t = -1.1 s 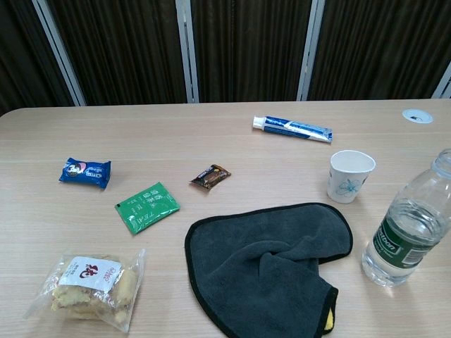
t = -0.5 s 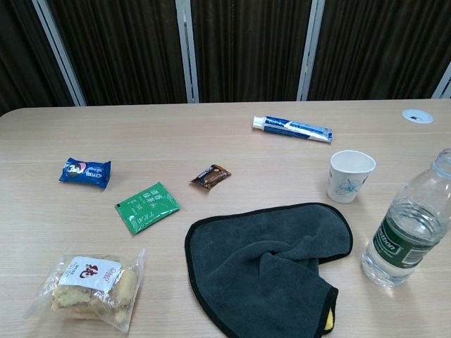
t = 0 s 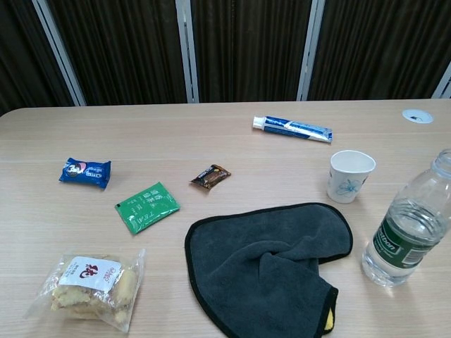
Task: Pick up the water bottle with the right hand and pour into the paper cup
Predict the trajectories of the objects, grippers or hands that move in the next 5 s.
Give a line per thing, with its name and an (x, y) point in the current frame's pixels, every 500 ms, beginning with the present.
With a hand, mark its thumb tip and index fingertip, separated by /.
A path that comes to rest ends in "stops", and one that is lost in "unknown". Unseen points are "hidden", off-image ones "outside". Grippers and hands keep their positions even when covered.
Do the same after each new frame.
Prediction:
clear plastic water bottle with green label: (411, 225) (411, 225) (411, 225) (410, 224) (410, 213) (423, 180) (450, 138) (450, 138) (445, 136) (439, 134) (440, 128)
right robot hand: outside (450, 276)/(415, 183) (434, 272)/(372, 187) (400, 269)/(354, 196) (390, 256)/(363, 218) (403, 217)/(390, 194) (438, 168)/(431, 143) outside (446, 164)/(431, 117) (447, 161)/(426, 117) (450, 155)/(427, 113)

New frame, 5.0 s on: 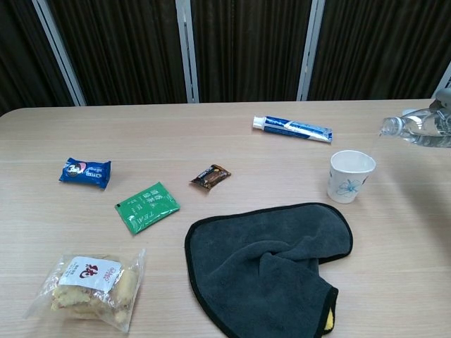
clear plastic water bottle with green label: (440, 128) (438, 127) (440, 125) (437, 128) (434, 126) (439, 123) (436, 141) (418, 159) (412, 165) (412, 176) (419, 182)
right robot hand: (450, 155)/(427, 113) (450, 154)/(427, 111) (450, 152)/(428, 110) (450, 154)/(427, 112) (437, 155)/(423, 111) (423, 155)/(421, 119) (414, 165)/(408, 152) (390, 192)/(383, 178) (383, 196)/(379, 178) (389, 203)/(376, 168) (405, 214)/(383, 152)

